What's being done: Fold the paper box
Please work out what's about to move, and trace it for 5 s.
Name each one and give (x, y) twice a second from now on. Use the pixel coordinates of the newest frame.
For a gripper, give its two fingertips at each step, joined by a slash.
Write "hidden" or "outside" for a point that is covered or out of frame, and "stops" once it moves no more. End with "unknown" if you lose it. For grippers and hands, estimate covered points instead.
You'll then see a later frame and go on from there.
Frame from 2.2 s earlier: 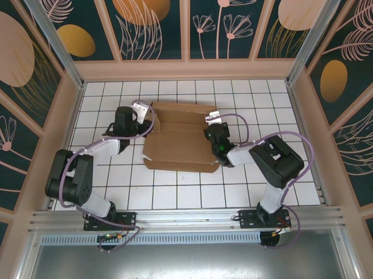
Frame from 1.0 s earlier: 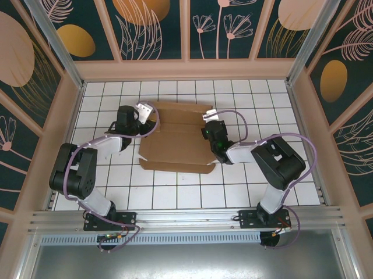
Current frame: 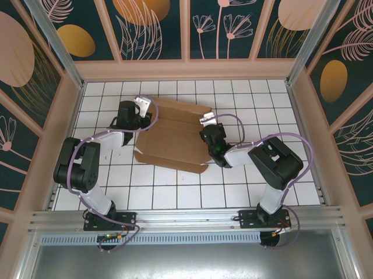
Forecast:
robot's left gripper: (148, 112)/(149, 113) (146, 109)/(151, 111) (146, 111)/(147, 111) (144, 112)/(149, 112) (145, 120)/(149, 120) (146, 121)/(147, 121) (144, 120)/(148, 120) (137, 121)/(148, 119) (129, 112)/(141, 107) (116, 113)/(131, 108) (114, 117)/(130, 112)
robot's right gripper: (211, 122)/(211, 122) (208, 123)/(209, 123) (209, 123)/(209, 123) (209, 123)/(209, 123) (210, 122)/(210, 122) (210, 123)/(210, 123) (210, 123)/(210, 123) (210, 125)/(218, 124) (208, 114)/(221, 110) (176, 109)/(183, 103) (173, 119)/(179, 111)

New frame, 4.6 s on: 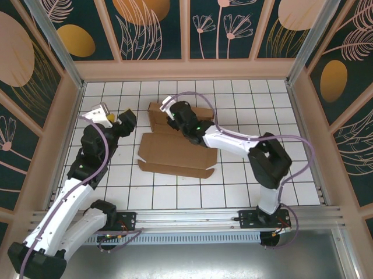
brown cardboard box: (178, 141) (182, 134) (186, 126) (183, 125) (178, 125) (174, 126) (173, 125) (173, 126) (171, 124) (168, 123) (166, 120)
robot's left gripper: (114, 114)/(129, 109) (115, 117)/(130, 113) (117, 117)/(133, 112) (113, 97)/(129, 94) (116, 104)/(132, 99) (116, 112)/(135, 106) (120, 122)/(137, 116) (125, 121)/(139, 119) (127, 120)/(135, 120) (135, 116)/(136, 116) (134, 109)/(136, 108)
robot's right gripper: (173, 112)/(179, 106) (174, 119)/(180, 111) (190, 93)/(194, 90) (215, 109)/(221, 108) (194, 135)/(205, 133) (194, 122)/(206, 119) (198, 115)/(209, 112) (205, 106)/(215, 102) (201, 108)/(208, 105) (201, 107)/(201, 107) (195, 106)/(195, 106)

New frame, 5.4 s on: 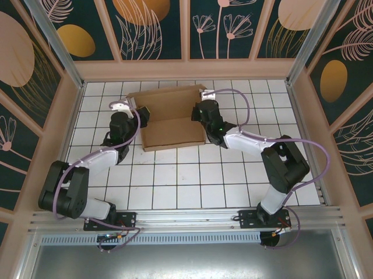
brown cardboard box: (170, 117) (172, 125) (173, 130) (170, 133) (166, 136) (169, 134) (174, 130) (175, 126) (177, 122) (177, 121) (177, 118)
robot's left gripper: (139, 109)/(145, 107) (143, 119)/(146, 118) (142, 124)/(144, 124) (142, 134)/(145, 134) (143, 135)/(146, 134) (140, 134)/(149, 132) (136, 138)/(145, 135) (134, 115)/(145, 117) (125, 110)/(136, 113) (132, 96)/(142, 101) (139, 92)/(146, 98)
robot's right gripper: (199, 103)/(199, 103) (203, 114)/(203, 114) (204, 119)/(204, 119) (201, 122)/(201, 122) (196, 124)/(196, 124) (202, 126)/(202, 126) (211, 122)/(211, 122) (209, 117)/(210, 117) (209, 116)/(209, 116) (209, 116)/(213, 112) (210, 108)/(210, 107)

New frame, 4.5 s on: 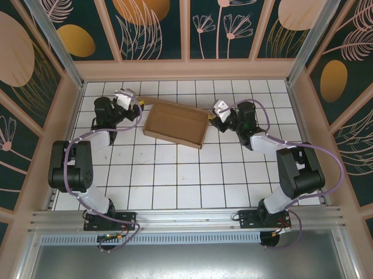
brown cardboard box: (177, 121) (177, 118) (178, 115) (177, 117) (176, 119) (175, 121) (175, 129) (174, 133) (173, 135) (178, 132) (182, 130)
robot's left gripper: (133, 95)/(142, 101) (139, 91)/(146, 97) (146, 93)/(146, 93) (147, 95)/(147, 95) (147, 105)/(147, 105) (144, 112)/(144, 112) (144, 119)/(144, 119) (142, 126)/(142, 126) (142, 127)/(142, 127) (151, 126)/(151, 126) (149, 135)/(156, 134)
robot's right gripper: (209, 116)/(213, 111) (210, 108)/(210, 107) (210, 108)/(210, 108) (212, 102)/(212, 102) (211, 100)/(211, 99) (205, 104)/(206, 104) (207, 114)/(207, 114) (205, 130)/(211, 130) (218, 134)/(227, 132) (206, 106)/(210, 105) (196, 121)/(199, 120)

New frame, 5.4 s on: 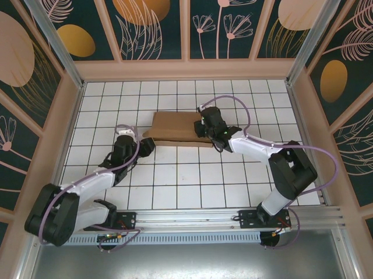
brown cardboard box: (182, 129) (185, 132) (185, 132) (186, 131) (186, 130) (185, 130) (184, 130) (186, 132) stops
robot's left gripper: (144, 142)/(152, 140) (131, 135)/(141, 131) (142, 125)/(154, 122) (150, 125)/(157, 124) (157, 120)/(159, 120) (158, 120)/(158, 120) (157, 120)/(157, 120) (152, 118)/(160, 119) (167, 134)/(172, 143) (172, 138)/(175, 147) (171, 132)/(175, 141)
robot's right gripper: (198, 124)/(202, 123) (200, 133)/(205, 132) (211, 118)/(222, 119) (209, 126)/(219, 128) (217, 123)/(227, 129) (210, 127)/(219, 133) (204, 128)/(209, 133) (208, 128)/(211, 134) (209, 132)/(212, 138) stops

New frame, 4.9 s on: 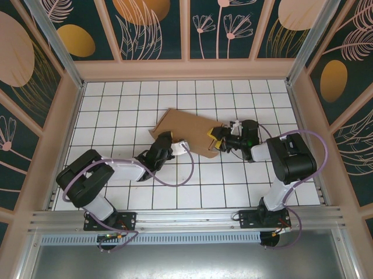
brown cardboard box: (188, 133) (185, 133) (184, 136) (180, 135) (181, 137) (182, 152) (183, 166) (185, 164) (187, 163) stops
robot's left gripper: (171, 133)/(174, 142) (171, 128)/(176, 144) (176, 135)/(176, 151) (172, 129)/(172, 140) (170, 130)/(170, 138) (173, 151)/(174, 162) (180, 158)/(181, 170) (183, 157)/(184, 169) (185, 149)/(187, 170) (157, 117)/(178, 131) (136, 159)/(155, 154)
robot's right gripper: (208, 134)/(210, 140) (208, 133)/(209, 140) (210, 137)/(210, 144) (206, 137)/(206, 144) (213, 132)/(213, 143) (242, 128)/(251, 137) (225, 138)/(237, 142) (220, 154)/(228, 158) stops

